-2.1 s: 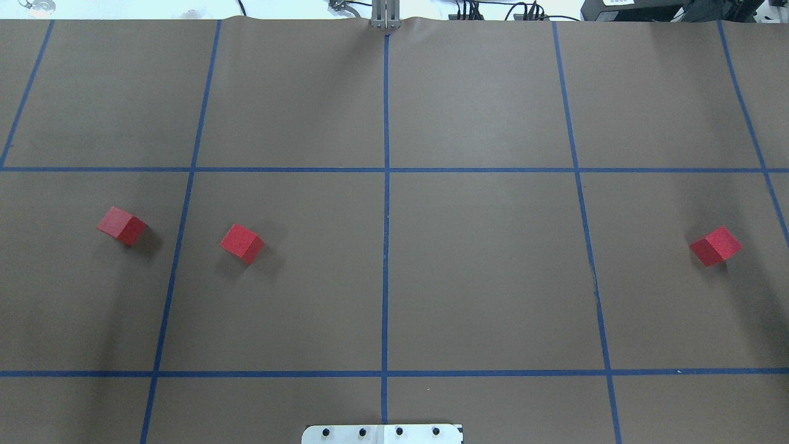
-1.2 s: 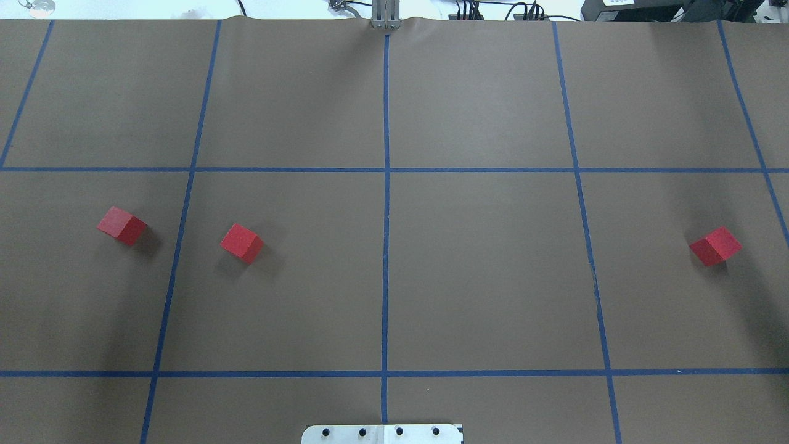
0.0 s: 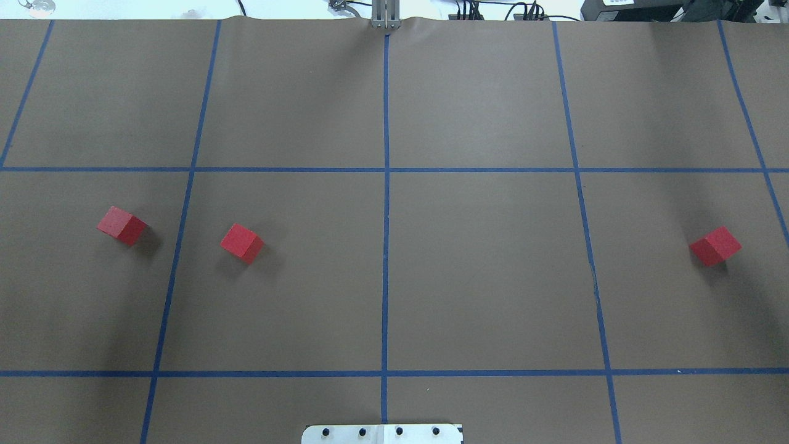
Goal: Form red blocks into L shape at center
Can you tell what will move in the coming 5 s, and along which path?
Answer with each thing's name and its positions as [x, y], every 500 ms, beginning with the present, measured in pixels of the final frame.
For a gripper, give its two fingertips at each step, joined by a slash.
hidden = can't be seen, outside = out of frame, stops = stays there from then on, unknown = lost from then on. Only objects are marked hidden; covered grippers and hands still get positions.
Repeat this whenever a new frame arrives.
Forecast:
red block: [715, 245] [715, 245] [715, 245] [715, 245] [715, 245] [713, 245] [702, 237] [620, 223] [491, 215] [411, 248] [385, 259]
robot's right gripper: outside [772, 169]/outside [724, 219]/[764, 203] [715, 250]/[752, 232] [707, 257]/[743, 239] [698, 247]/[723, 235] [684, 233]/[705, 223] [583, 196]/[608, 194] [451, 213]/[479, 215] [388, 245]/[415, 247] [371, 251]/[399, 252]

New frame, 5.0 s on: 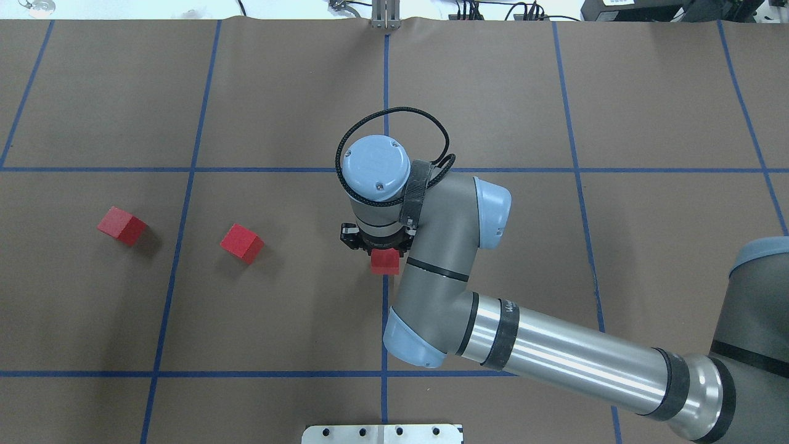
robot's left gripper: outside outside outside outside outside outside outside [92, 151]/[123, 173] [190, 195]/[224, 210] [229, 216]/[267, 233] [230, 231]/[268, 250]
robot's right gripper: [372, 251]/[399, 252] [366, 249]/[393, 250] [369, 250]/[395, 251] [366, 249]/[401, 250] [362, 219]/[410, 222] [462, 129]/[513, 131] [639, 83]/[688, 76] [771, 120]/outside outside outside outside

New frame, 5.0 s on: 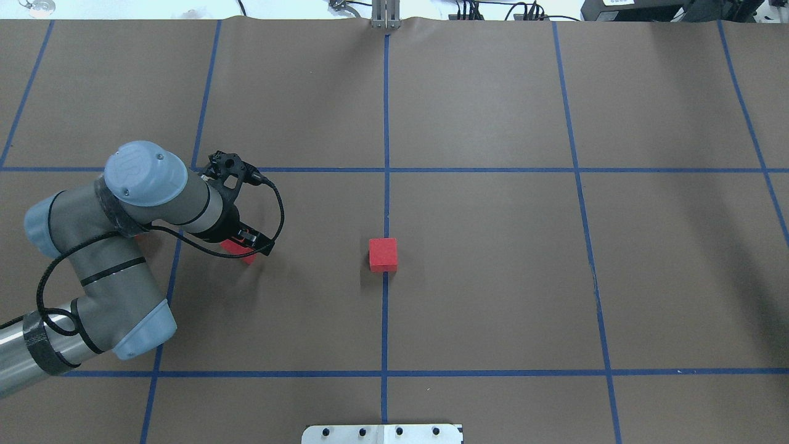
red block: [242, 243] [242, 244] [251, 246] [305, 230] [381, 214] [392, 227] [397, 228] [404, 217] [400, 207] hidden hidden
robot's left gripper: [230, 230]/[267, 249] [233, 235]/[267, 252] [246, 238]/[269, 248] [309, 215]/[336, 222] [372, 209]/[400, 211] [382, 224]/[409, 223] [385, 222]/[412, 221] [393, 212]/[420, 209] [388, 193]/[415, 188] [381, 216]/[407, 211] [382, 228]/[408, 225]

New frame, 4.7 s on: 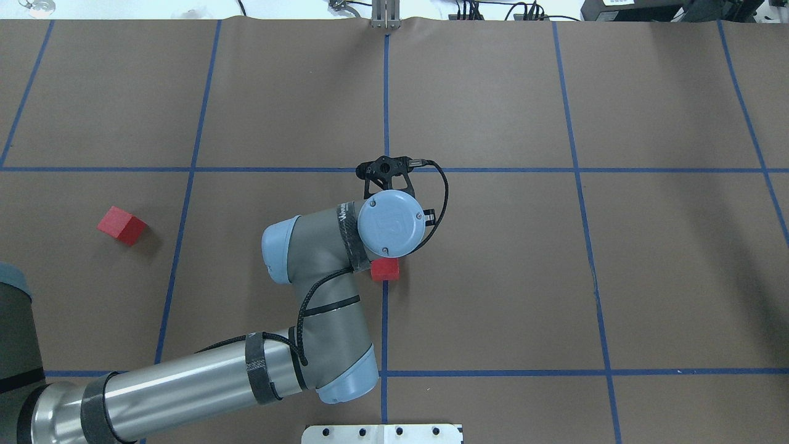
robot's left gripper: [383, 224]/[409, 220] [381, 227]/[407, 223] [374, 226]/[400, 223] [364, 234]/[391, 232] [368, 242]/[395, 241] [370, 244]/[396, 242] stops

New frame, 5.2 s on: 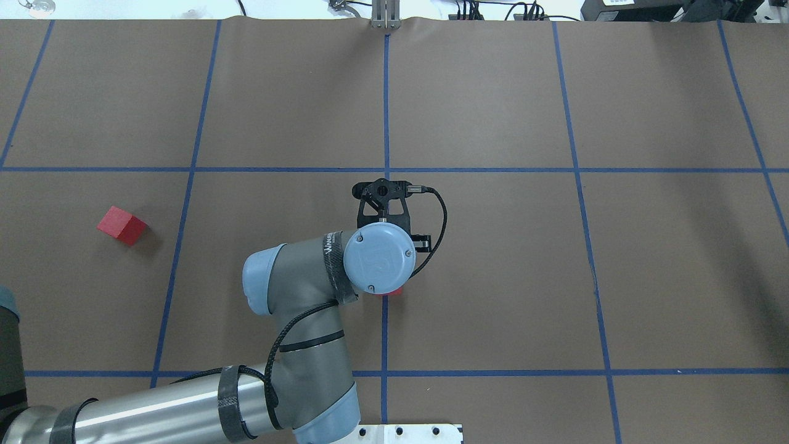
red block: [122, 224] [122, 224] [122, 224] [122, 224] [122, 224] [122, 224] [123, 224] [125, 224] [128, 228] [167, 202] [193, 185]
robot's left gripper: [366, 243]/[411, 241] [341, 222]/[390, 228] [230, 186]/[276, 205] [123, 172]/[161, 199] [81, 191]/[117, 219] [92, 199]/[129, 219] [100, 209]/[136, 227] [109, 221]/[140, 238] [116, 228]/[136, 238] [154, 205]/[174, 217] [199, 176]/[214, 195]

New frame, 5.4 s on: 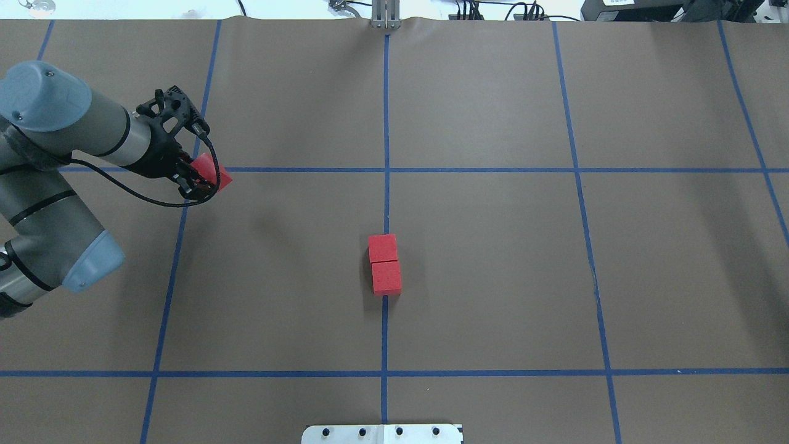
red block: [210, 174] [226, 158] [243, 154] [286, 191] [326, 226] [345, 242] [348, 245] [352, 248] [354, 250] stops
robot's left gripper: [216, 156]/[229, 177] [222, 133]/[234, 156] [242, 146]/[242, 173] [289, 190]/[288, 215] [327, 223]/[329, 248] [341, 238]/[344, 262] [348, 239]/[350, 264] [350, 239]/[352, 264] [351, 242]/[353, 267] stops

